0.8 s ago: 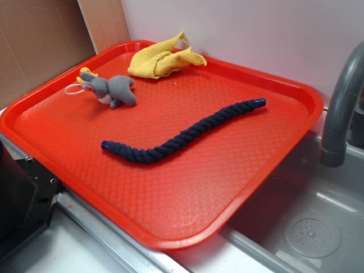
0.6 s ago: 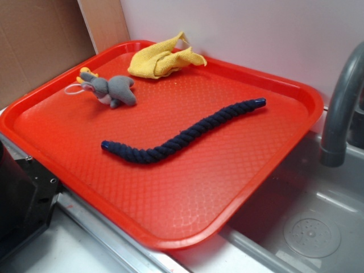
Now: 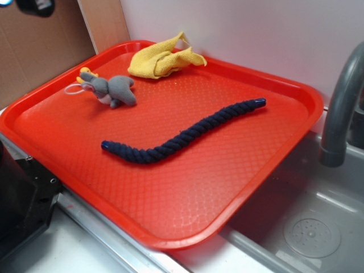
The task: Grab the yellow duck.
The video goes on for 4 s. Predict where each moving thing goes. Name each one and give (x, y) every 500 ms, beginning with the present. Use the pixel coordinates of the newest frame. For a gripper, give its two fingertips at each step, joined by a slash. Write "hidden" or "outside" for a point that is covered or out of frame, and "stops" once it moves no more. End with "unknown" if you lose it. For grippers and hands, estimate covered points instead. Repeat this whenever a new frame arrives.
yellow rubber duck: (87, 76) (87, 76) (87, 76) (87, 76) (87, 76) (87, 76) (78, 41) (77, 7) (107, 9)
robot's right gripper: (8, 4)/(44, 12) (40, 16)/(75, 21) (43, 26)/(86, 22) (56, 42)/(91, 25) (66, 74)/(99, 59) (78, 83)/(103, 74) (77, 47)/(103, 42) (75, 7)/(101, 5) (113, 10)/(137, 15)

